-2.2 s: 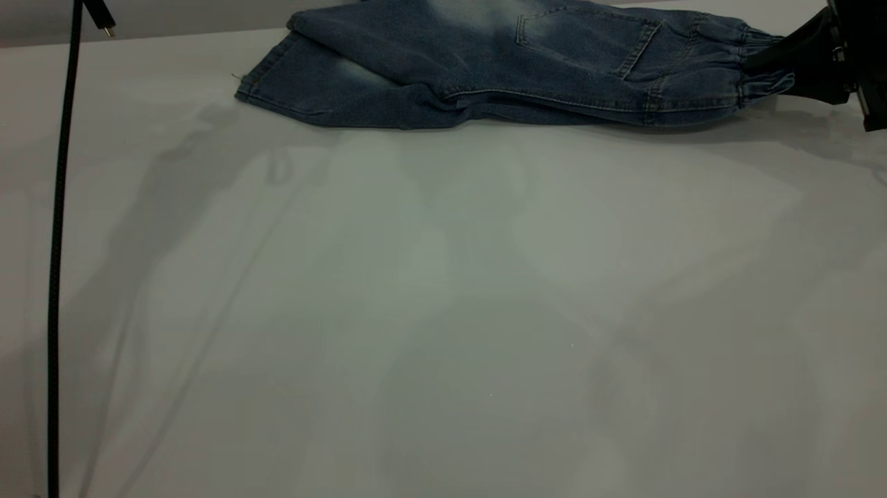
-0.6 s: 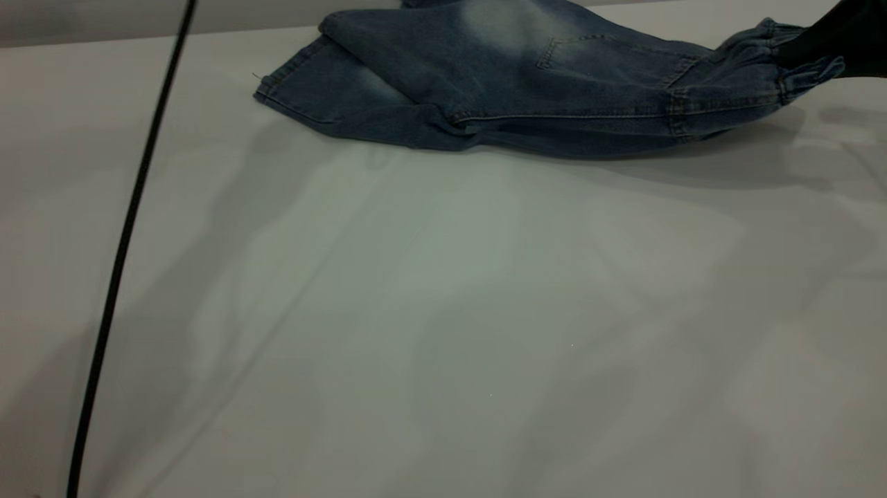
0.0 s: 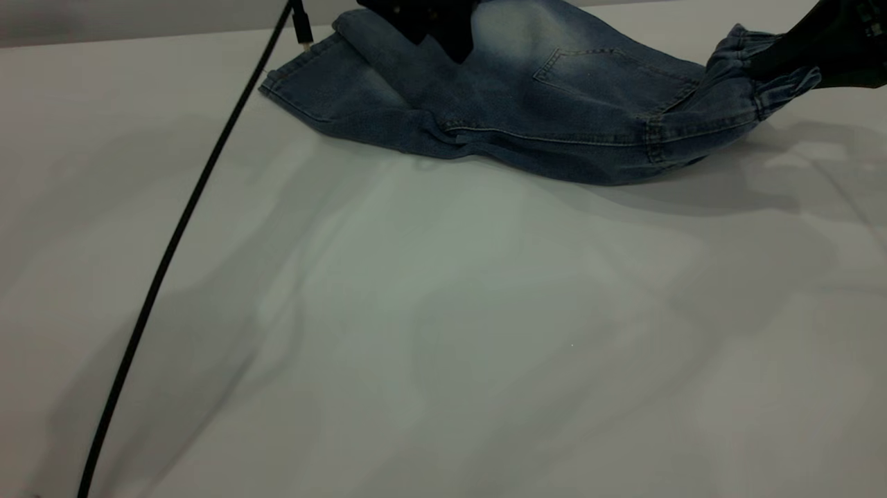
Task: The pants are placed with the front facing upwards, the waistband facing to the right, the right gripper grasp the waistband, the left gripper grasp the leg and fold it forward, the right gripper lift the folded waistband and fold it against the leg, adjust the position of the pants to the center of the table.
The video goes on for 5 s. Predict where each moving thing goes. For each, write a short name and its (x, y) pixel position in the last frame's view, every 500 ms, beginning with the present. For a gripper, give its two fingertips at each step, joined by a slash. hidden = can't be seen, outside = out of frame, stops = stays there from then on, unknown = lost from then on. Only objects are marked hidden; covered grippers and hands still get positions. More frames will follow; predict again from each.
blue denim pants: (534, 93) (531, 95) (508, 113) (500, 121) (502, 123) (492, 118) (483, 114) (472, 112) (459, 111) (449, 111) (449, 111)
robot's left gripper: (432, 33)/(465, 47) (428, 86)/(459, 102) (412, 130)/(441, 144) (420, 145)/(448, 153) (437, 45)/(464, 56) (484, 97)/(508, 119) (466, 122)/(490, 144) (468, 122)/(492, 144) (462, 122)/(486, 145) (429, 41)/(453, 67) (355, 39)/(382, 57)
robot's right gripper: (757, 82)/(760, 86) (755, 81)/(758, 85) (757, 80)/(760, 83) (758, 80)/(761, 84) (759, 80)/(761, 84) (755, 76)/(757, 80) (770, 13)/(772, 18) outside outside stops

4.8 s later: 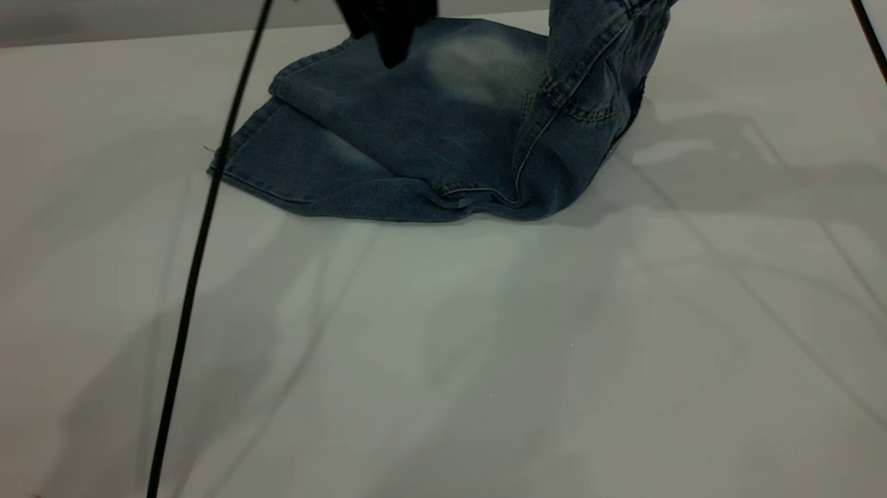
blue denim pants: (449, 111) (449, 111) (449, 111) (428, 109) (414, 108) (409, 108) (408, 110) (407, 112) (407, 117) (406, 121) (403, 125)
robot's left gripper: (369, 29)/(395, 52) (364, 74)/(391, 90) (366, 108)/(391, 124) (366, 113)/(391, 129) (365, 113)/(391, 129) (365, 113)/(391, 130) (365, 107)/(391, 124) outside outside outside outside
robot's right gripper: outside outside outside outside outside outside outside outside outside outside (397, 0)/(403, 8)

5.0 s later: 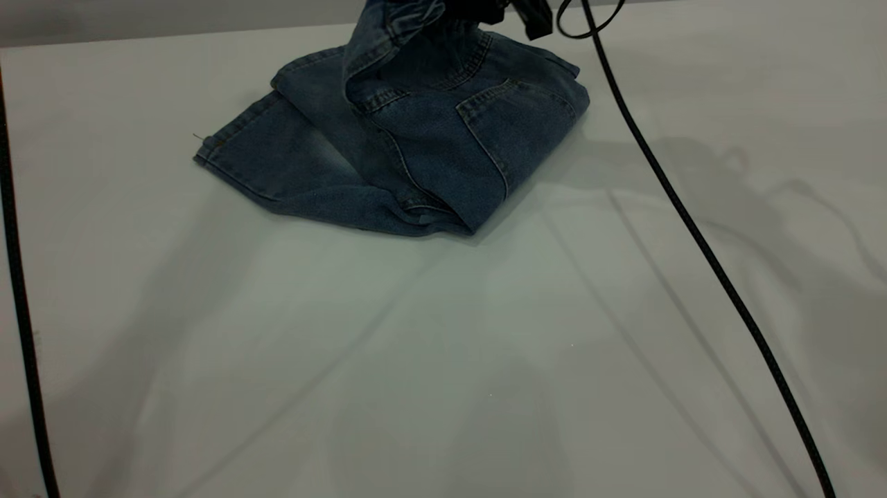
blue denim pants: (403, 124) (396, 129) (394, 130) (394, 130) (394, 130) (394, 131) (408, 138) (450, 156) (518, 184) (536, 195) (547, 199)
robot's left gripper: outside outside outside outside outside/(383, 8) (361, 96)/(393, 108) (377, 128)/(409, 137) (446, 151)/(480, 162) (504, 173)/(540, 185) (521, 181)/(565, 182) (555, 191)/(603, 177)
robot's right gripper: (402, 0)/(408, 7) outside/(403, 19) outside outside outside outside outside outside outside stops

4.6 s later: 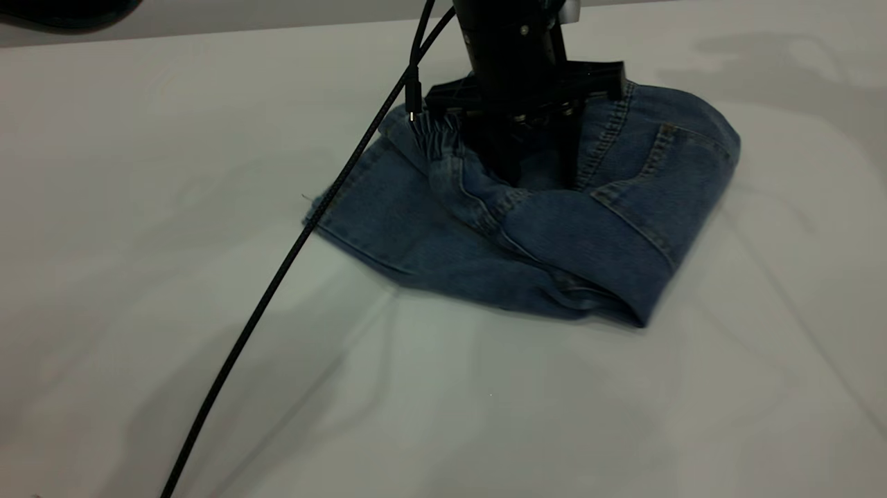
blue denim pants: (538, 196) (548, 199) (558, 202) stops
robot's left gripper: (527, 183)/(572, 182) (555, 191)/(602, 177) (572, 193)/(620, 174) (578, 141)/(625, 123) outside outside outside outside stops

